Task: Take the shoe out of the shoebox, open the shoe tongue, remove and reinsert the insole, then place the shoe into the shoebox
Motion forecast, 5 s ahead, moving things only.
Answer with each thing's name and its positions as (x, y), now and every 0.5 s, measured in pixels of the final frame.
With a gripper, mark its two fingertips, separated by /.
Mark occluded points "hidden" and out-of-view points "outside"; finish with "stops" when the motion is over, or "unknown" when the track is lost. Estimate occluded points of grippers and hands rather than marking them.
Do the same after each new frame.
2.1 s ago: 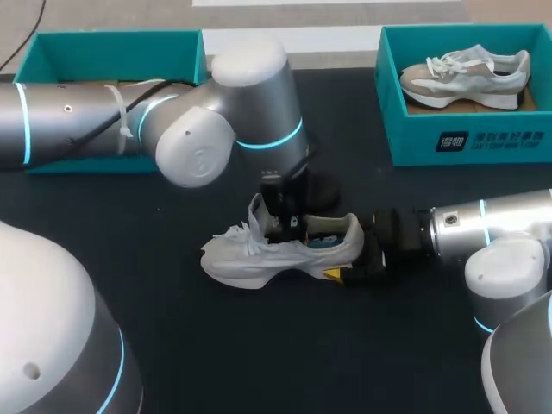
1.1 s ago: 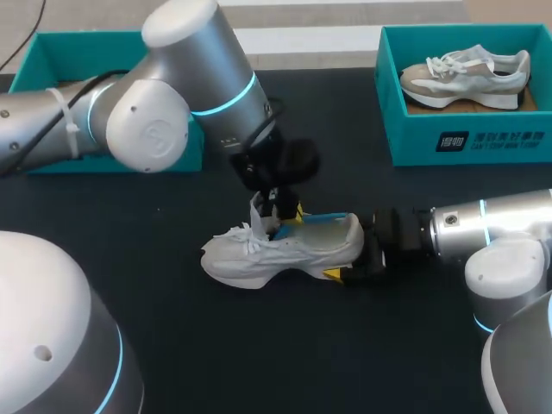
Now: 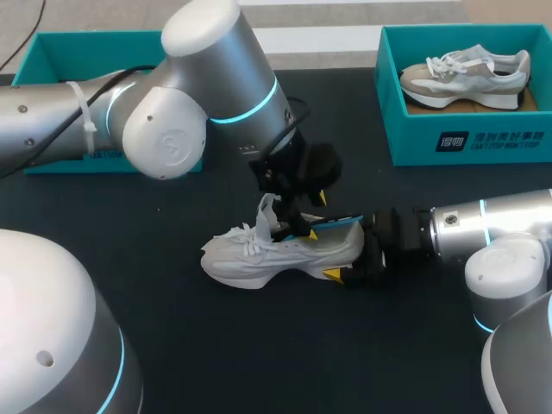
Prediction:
blue and black insole: (294, 235) (294, 235) (296, 235) (299, 232) (309, 220) (321, 200) (321, 169) (314, 157) (313, 145) (315, 125) (321, 123)
robot's left gripper: (318, 211)/(311, 239) (315, 218)/(312, 237) (320, 224)/(318, 242) (326, 229)/(326, 234) (333, 212)/(333, 215) (345, 195)/(345, 197) (341, 156)/(340, 159) (328, 139)/(327, 141) (309, 123)/(308, 125) (315, 78)/(315, 79) (326, 84)/(326, 84)

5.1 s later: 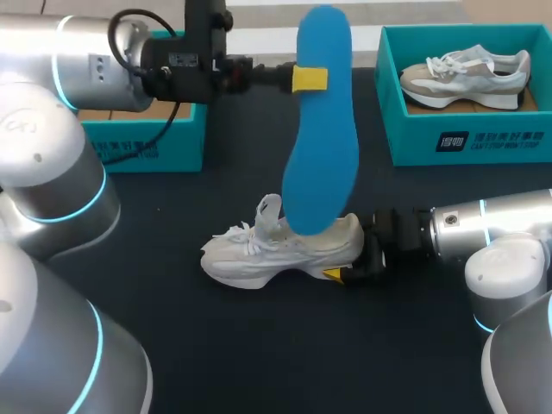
blue and black insole: (322, 123) (332, 129) (341, 136) (342, 145) stops
robot's left gripper: (326, 82)/(325, 83) (343, 66)/(343, 65) (350, 77)/(349, 75) (349, 81)/(349, 79) stops
robot's right gripper: (324, 275)/(326, 240) (324, 275)/(326, 240) (324, 275)/(326, 240) (324, 275)/(326, 240) (324, 275)/(326, 240) (324, 277)/(326, 239) (325, 278)/(327, 240) (332, 273)/(335, 234) (338, 274)/(341, 235) (346, 258)/(346, 220) (350, 253)/(352, 214)

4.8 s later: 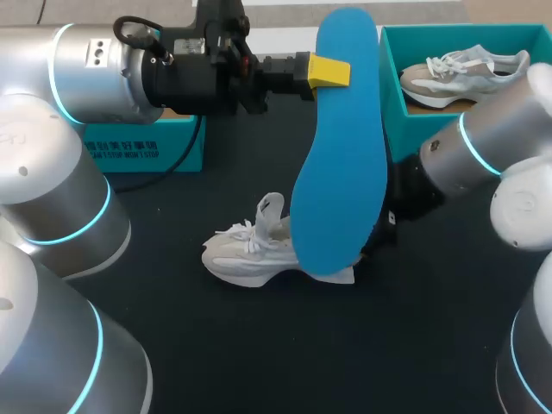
white and beige sneaker: (284, 246) (284, 246) (284, 246) (284, 246) (284, 246) (284, 246) (284, 246) (284, 246) (285, 244) (282, 235) (291, 229)
robot's right gripper: (349, 254)/(349, 216) (350, 255)/(352, 216) (349, 254)/(351, 215) (355, 255)/(358, 217) (347, 256)/(351, 219) (338, 250)/(345, 213) (329, 236)/(339, 199) (313, 243)/(319, 213) (312, 243)/(314, 238) (313, 240)/(314, 239) (325, 239)/(326, 239)

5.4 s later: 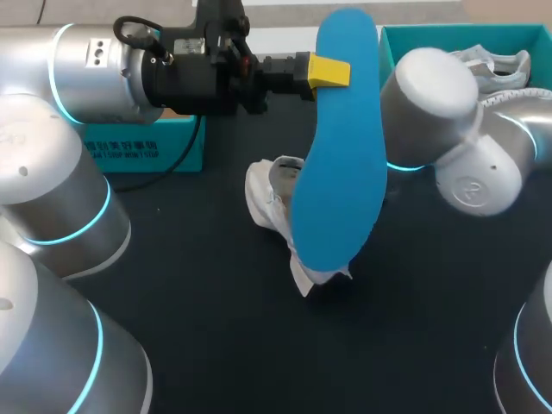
robot's left gripper: (348, 82)/(348, 80) (348, 82)/(348, 80) (348, 82)/(348, 80) (348, 82)/(348, 80) (348, 82)/(348, 80) (348, 82)/(348, 80) (348, 82)/(348, 80) (348, 82)/(348, 80) (348, 82)/(348, 80) (348, 82)/(348, 80) (346, 115)/(345, 115)
robot's right gripper: (325, 241)/(326, 240) (327, 247)/(329, 247) (321, 259)/(323, 259) (300, 250)/(325, 254) (315, 239)/(350, 249) (326, 230)/(357, 242) (352, 201)/(370, 225) (374, 175)/(380, 205) stops

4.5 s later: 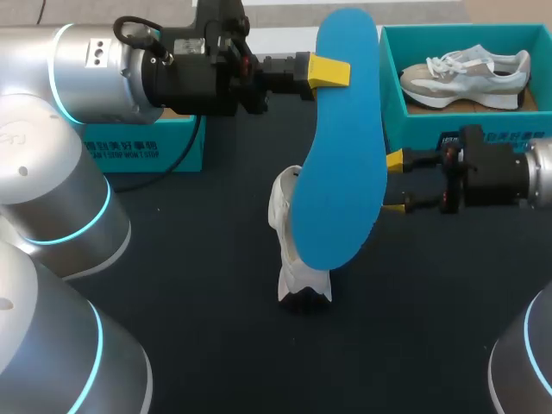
blue and black insole: (341, 143) (345, 149) (331, 151) (317, 153) (304, 155) (301, 167) (293, 170) (291, 179) (302, 186) (320, 187) (338, 185)
robot's left gripper: (348, 82)/(348, 80) (346, 115)/(345, 115) (313, 106)/(312, 108) (305, 113)/(304, 117) (296, 159)/(295, 162) (291, 182)/(291, 185) (284, 195)/(284, 196) (276, 213)/(276, 213) (298, 222)/(298, 222) (322, 221)/(321, 222) (339, 218)/(339, 218)
robot's right gripper: (376, 172)/(380, 202) (376, 171)/(380, 202) (376, 171)/(380, 202) (376, 171)/(380, 202) (376, 171)/(380, 202) (376, 171)/(380, 202) (379, 166)/(383, 198) (367, 163)/(373, 196) (341, 159)/(351, 192) (333, 165)/(340, 187) (333, 172)/(336, 181)

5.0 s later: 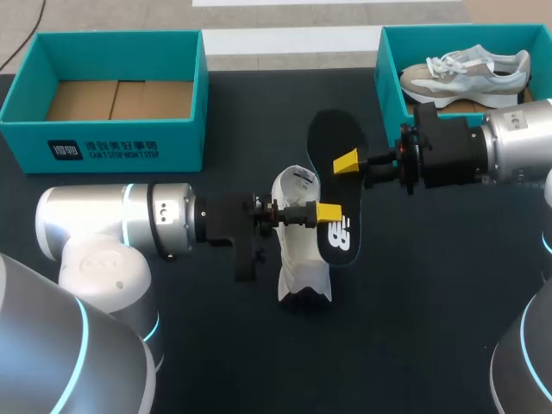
blue and black insole: (338, 185) (339, 181) (342, 190) (338, 191) (336, 195) (333, 199) (332, 198) stops
robot's left gripper: (339, 218)/(339, 218) (338, 222)/(336, 225) (312, 191)/(301, 208) (305, 163)/(291, 185) (317, 155)/(290, 178) (334, 147)/(294, 176) (345, 140)/(295, 168) (349, 133)/(292, 149) (349, 138)/(291, 145) (360, 136)/(302, 143) (354, 126)/(299, 143)
robot's right gripper: (333, 172)/(336, 181) (335, 176)/(335, 178) (337, 184)/(338, 185) (334, 186)/(334, 188) (331, 189)/(331, 190) (329, 192)/(329, 194) (327, 193)/(327, 195) (326, 192)/(326, 194) stops

